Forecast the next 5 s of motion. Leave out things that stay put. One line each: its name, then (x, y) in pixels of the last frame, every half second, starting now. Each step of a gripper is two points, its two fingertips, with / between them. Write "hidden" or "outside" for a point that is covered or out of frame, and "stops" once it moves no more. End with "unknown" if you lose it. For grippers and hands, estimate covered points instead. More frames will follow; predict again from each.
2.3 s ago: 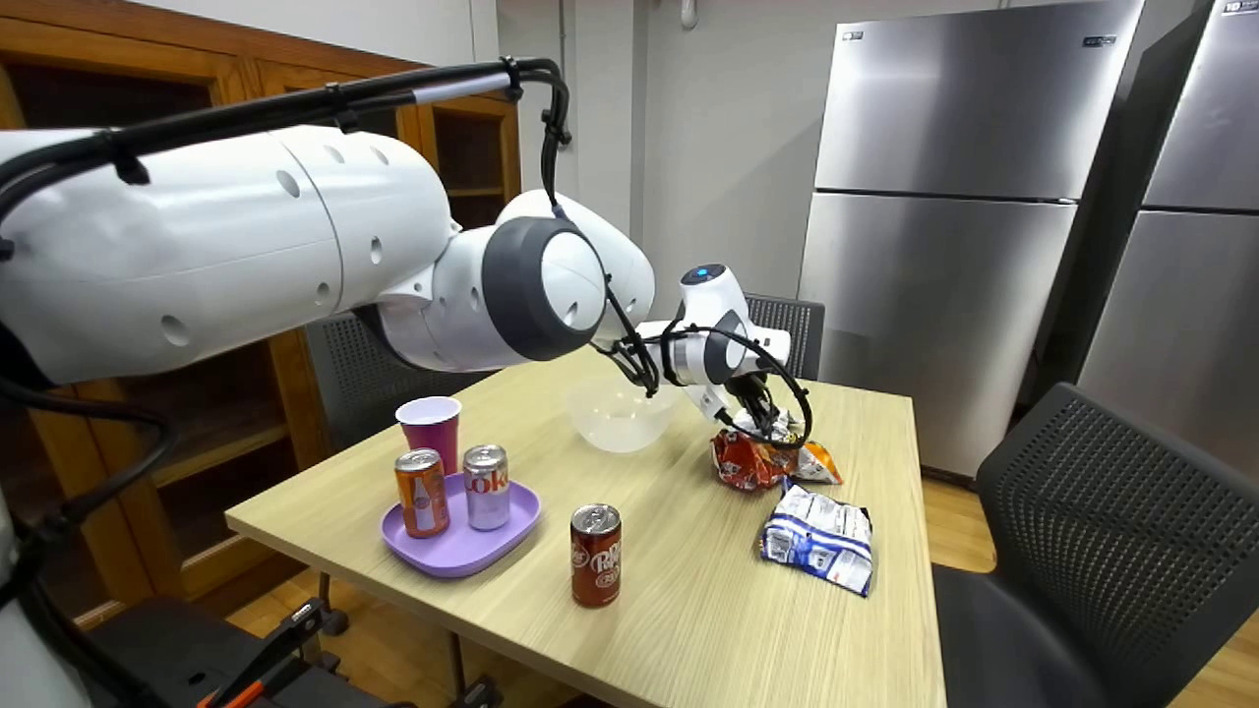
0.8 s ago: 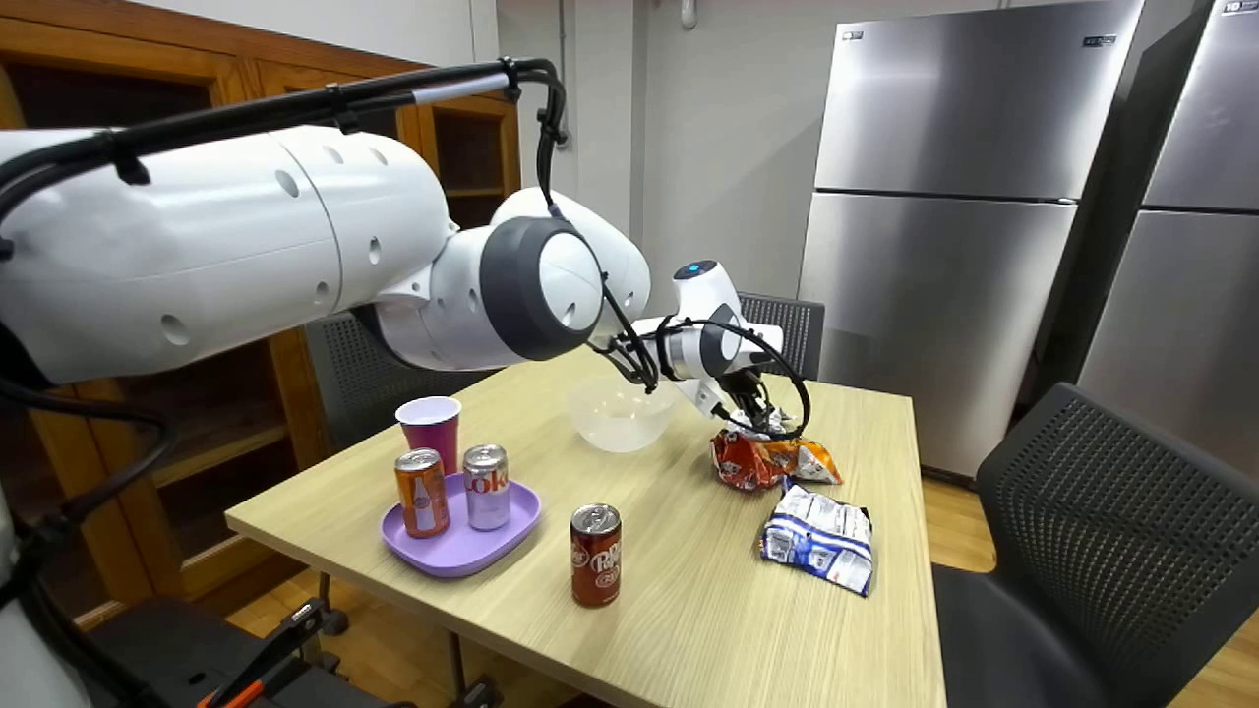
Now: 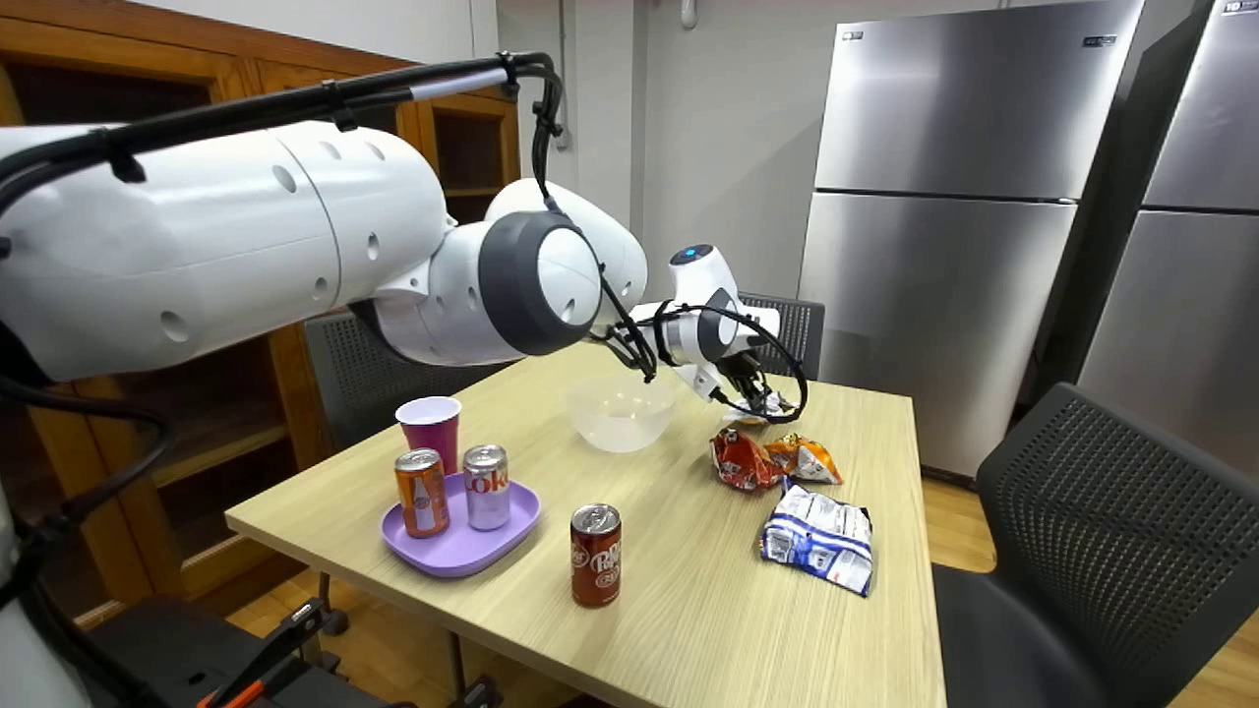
white and orange snack packet: (757, 411) (756, 394) (752, 377) (742, 359) (718, 349) (696, 347) (675, 349) (651, 357) (641, 374) (636, 376) (632, 388)
gripper: (758, 412)/(758, 412) (756, 393)/(755, 393) (752, 372)/(751, 372) (740, 355)/(740, 355) (720, 344)/(720, 344) (700, 342)/(700, 342) (678, 341)/(678, 341) (653, 349)/(653, 349) (643, 366)/(642, 366) (636, 367)/(635, 367) (622, 377)/(621, 377)

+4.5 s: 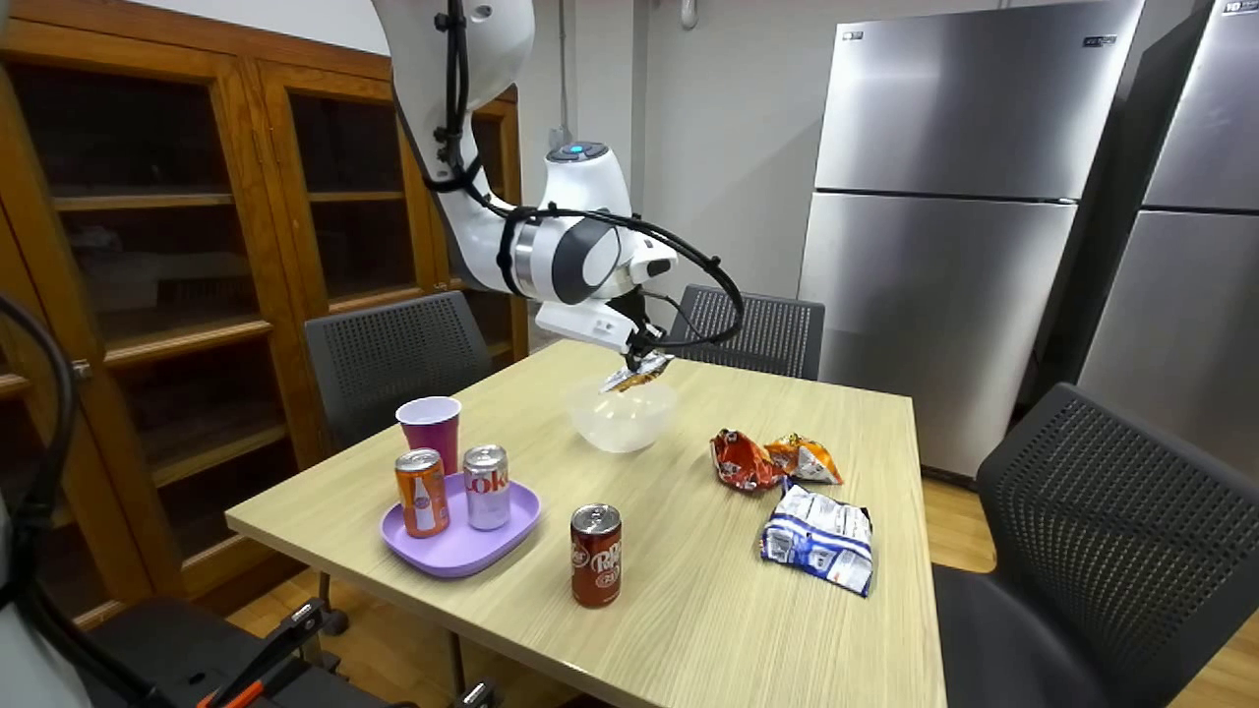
white and orange snack packet: (635, 376) (632, 389) (628, 402) (626, 413) stops
gripper: (634, 367)/(634, 367) (621, 378)/(621, 378) (621, 390)/(620, 390) (637, 391)/(617, 388) (675, 380)/(630, 372) (733, 382)/(684, 373) (741, 384)/(692, 375) (762, 413)/(717, 398) (742, 435)/(706, 414) (728, 436)/(701, 412) (734, 441)/(711, 416)

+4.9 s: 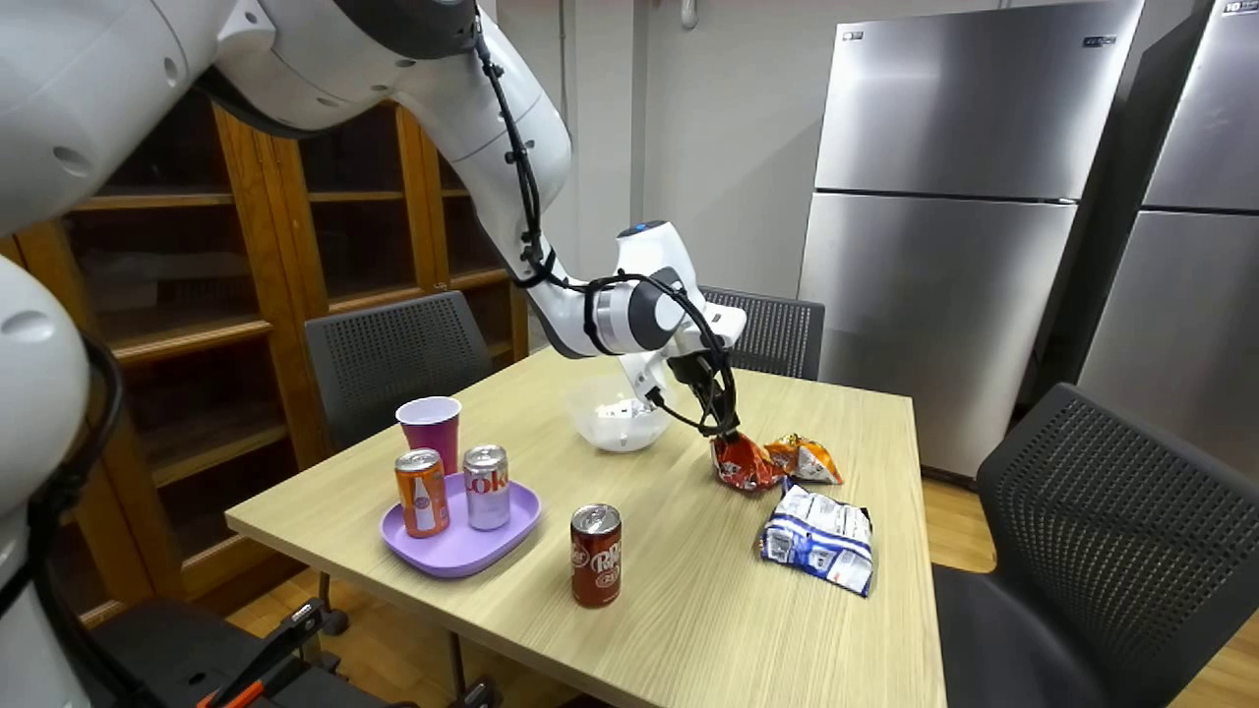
red chip bag: (746, 460) (746, 458) (746, 456) (744, 452) (741, 436) (729, 397) (698, 368) (650, 360) (623, 371) (613, 388) (610, 405)
gripper: (734, 440)/(710, 415) (737, 445)/(715, 419) (737, 443)/(723, 427) (731, 434)/(730, 433) (724, 417)/(724, 417) (717, 376)/(717, 376) (682, 347)/(681, 347) (635, 344)/(634, 343) (604, 354)/(603, 353) (602, 369)/(596, 366) (621, 371)/(595, 357)

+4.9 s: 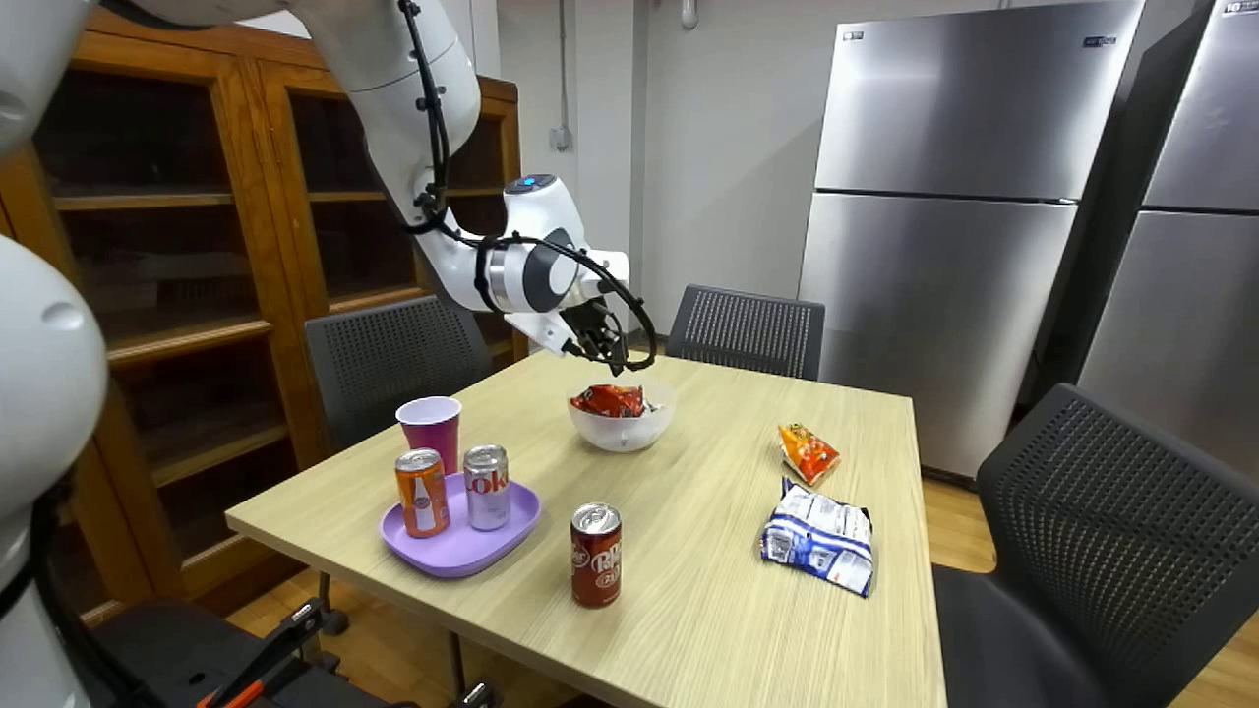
gripper: (618, 371)/(594, 358) (648, 372)/(613, 354) (685, 376)/(648, 358) (722, 380)/(683, 362) (742, 383)/(702, 365) (736, 384)/(696, 367) (735, 393)/(695, 378) (763, 396)/(722, 381) (803, 406)/(760, 390) (836, 423)/(792, 406) (840, 439)/(796, 421)

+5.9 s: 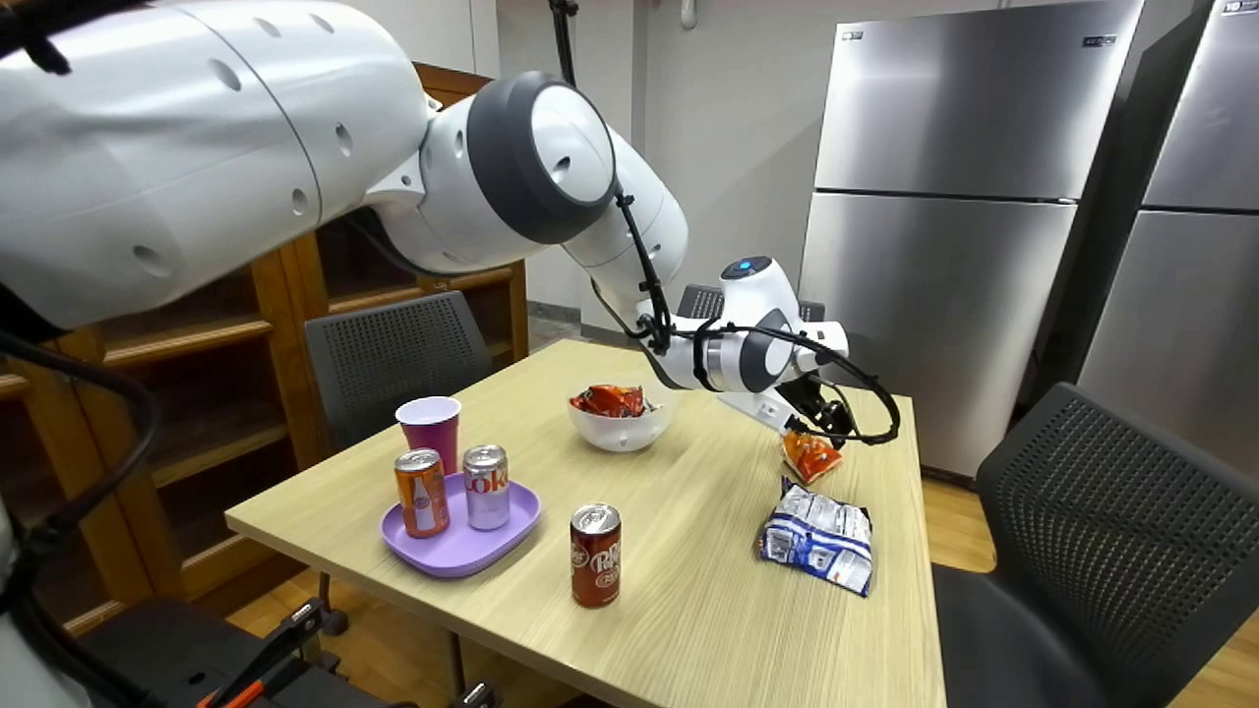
orange chip bag: (811, 454) (815, 455) (821, 456) (819, 455) (815, 448) (806, 425) (783, 400) (745, 380) (702, 363) (662, 361) (642, 369)
gripper: (839, 447)/(796, 429) (840, 449)/(797, 432) (830, 446)/(810, 438) (820, 442)/(820, 442) (819, 438)/(819, 437) (815, 410)/(815, 409) (787, 384)/(787, 384) (747, 362)/(747, 362) (704, 343)/(703, 343) (659, 338)/(659, 338) (639, 345)/(638, 345)

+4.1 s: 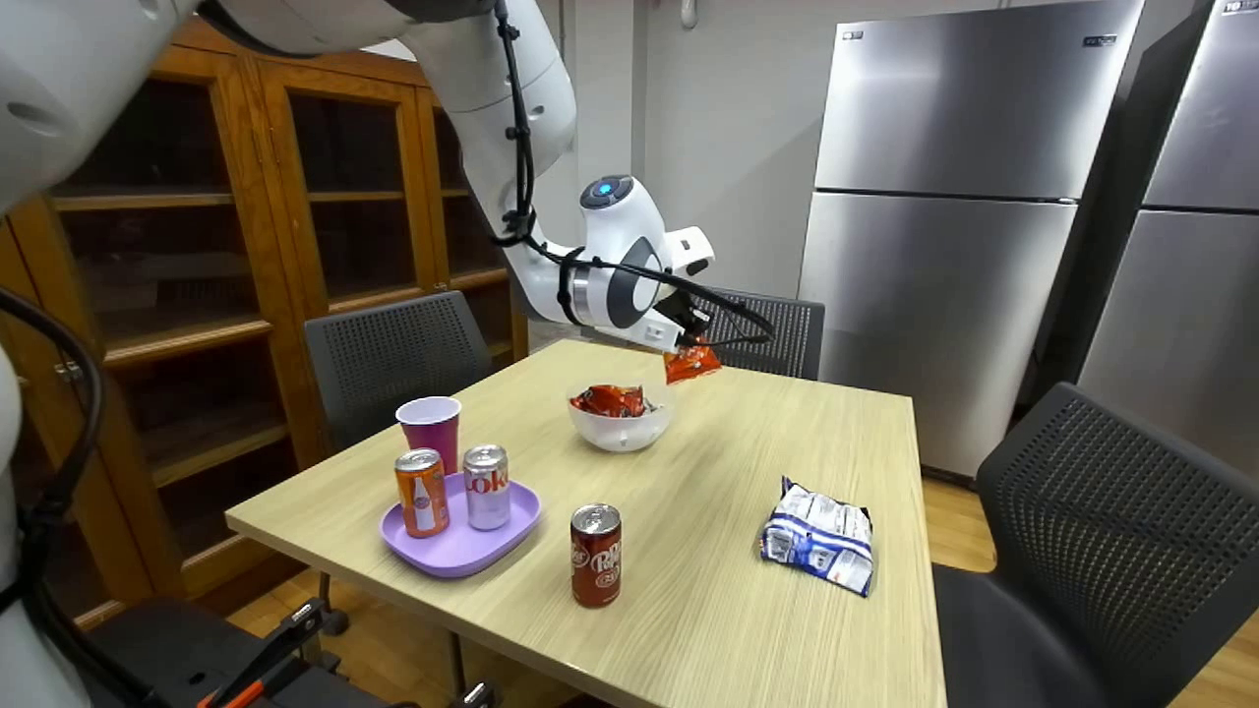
orange chip bag: (690, 360) (652, 362) (640, 372) (634, 387) (635, 402) (639, 407) (639, 407) stops
gripper: (691, 341)/(690, 341) (651, 340)/(651, 340) (637, 348)/(636, 348) (633, 364)/(632, 364) (636, 386)/(636, 386) (649, 393)/(648, 393) (667, 391)/(641, 388) (684, 371)/(638, 363) (702, 357)/(655, 348) (726, 363)/(677, 353) (750, 378)/(699, 364)

